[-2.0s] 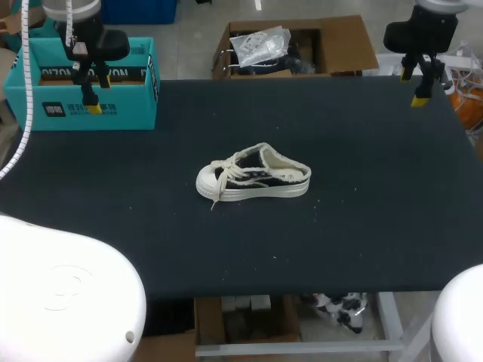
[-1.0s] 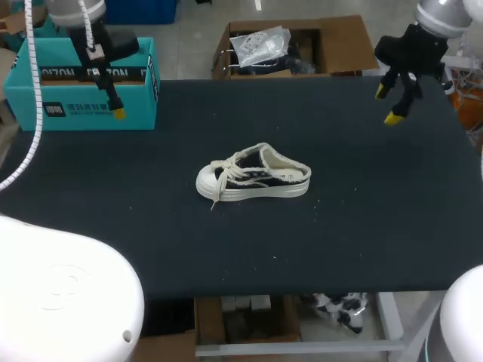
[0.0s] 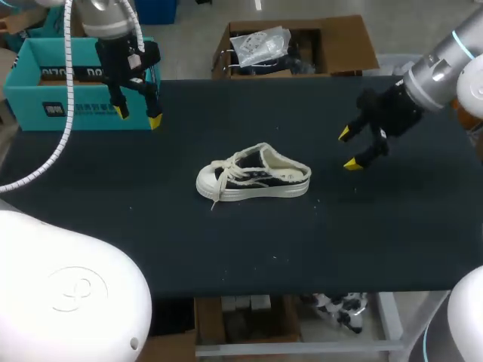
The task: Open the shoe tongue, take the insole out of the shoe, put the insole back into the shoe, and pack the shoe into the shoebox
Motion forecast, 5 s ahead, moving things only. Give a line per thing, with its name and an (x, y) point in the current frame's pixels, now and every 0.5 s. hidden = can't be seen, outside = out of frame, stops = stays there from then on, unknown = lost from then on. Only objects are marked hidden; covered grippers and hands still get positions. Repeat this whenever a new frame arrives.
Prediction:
robot's left gripper: (139, 116) (182, 127) (206, 137) (214, 138) (227, 142) (253, 146) (257, 152) (248, 146) (213, 155) (209, 157) (226, 131)
robot's right gripper: (349, 149) (323, 168) (305, 178) (295, 180) stops

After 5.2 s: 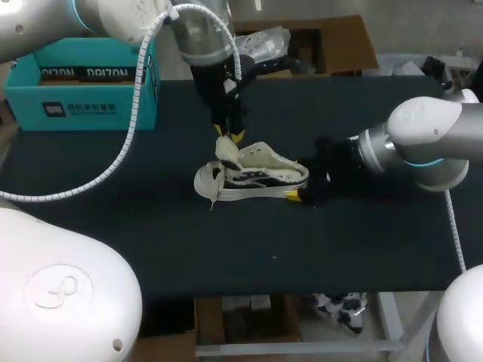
robot's left gripper: (230, 131) (233, 130) (242, 149) (245, 159) (251, 167) (255, 180) (256, 186) (256, 182) (257, 175) (257, 173) (263, 165)

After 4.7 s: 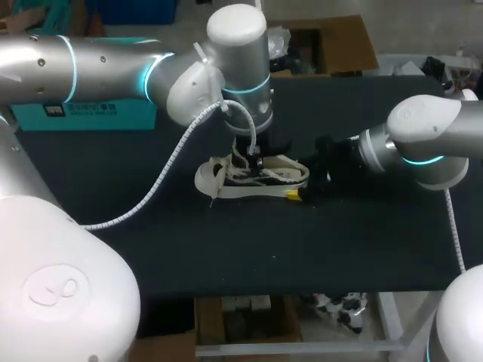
blue and white insole: (256, 177) (262, 170) (263, 173) (264, 175) (264, 175) (264, 175) (265, 173) (270, 167) (282, 157) (294, 147) (299, 132)
robot's left gripper: (258, 173) (263, 161) (267, 164) (278, 169) (292, 170) (296, 172) (295, 165) (290, 159) (289, 151) (305, 134) (303, 105)
robot's right gripper: (293, 181) (293, 181) (293, 181) (293, 181) (293, 181) (293, 181) (293, 181) (293, 181) (294, 180) (310, 178) (328, 167)

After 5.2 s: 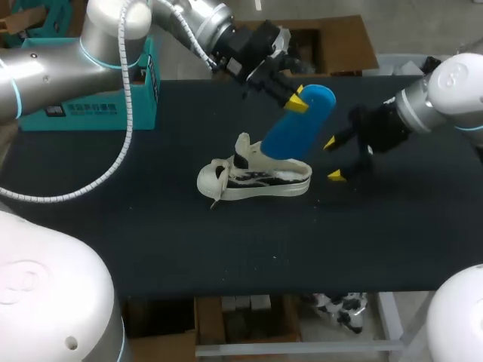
black and white canvas shoe: (254, 173) (254, 173) (254, 173) (254, 173) (254, 173) (253, 173) (257, 169) (263, 166) (268, 169) (273, 172) (274, 173)
blue and white insole: (299, 124) (270, 108) (229, 94) (189, 101) (148, 121) (136, 126) (154, 111) (177, 94) (188, 82) (199, 71) (201, 77)
robot's left gripper: (303, 101) (263, 85) (221, 63) (154, 74) (120, 97) (110, 103) (126, 95) (155, 66) (170, 42) (179, 42) (180, 49)
robot's right gripper: (332, 160) (334, 138) (308, 125) (281, 131) (272, 148) (268, 151) (270, 148) (275, 148) (280, 156) (288, 162) (300, 159)

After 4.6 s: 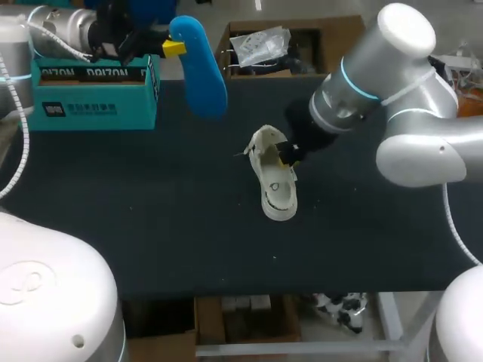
blue and white insole: (201, 69) (202, 79) (207, 96) (226, 131) (236, 142) (240, 146) (239, 146) (239, 146) (239, 146) (240, 145) (248, 142)
robot's left gripper: (180, 42) (180, 50) (188, 66) (209, 101) (220, 111) (223, 112) (223, 112) (223, 112) (223, 112) (223, 112) (230, 113)
robot's right gripper: (290, 161) (302, 159) (302, 160) (334, 174) (339, 173) (339, 175) (328, 167) (330, 167) (319, 165) (319, 166) (313, 168)

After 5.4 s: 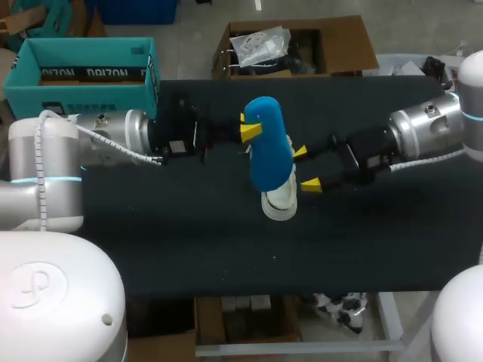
blue and white insole: (269, 145) (279, 149) (284, 152) (293, 161) (297, 168) (299, 176) (301, 184) (303, 190) (306, 196) (303, 191) (297, 183)
robot's left gripper: (252, 124) (263, 130) (266, 135) (248, 132) (237, 125) (231, 120) (230, 117) (231, 117) (230, 118) (231, 118) (232, 122)
robot's right gripper: (304, 173) (297, 174) (297, 172) (304, 184) (306, 184) (307, 192) (309, 203) (312, 209) (312, 210) (312, 210) (305, 194)

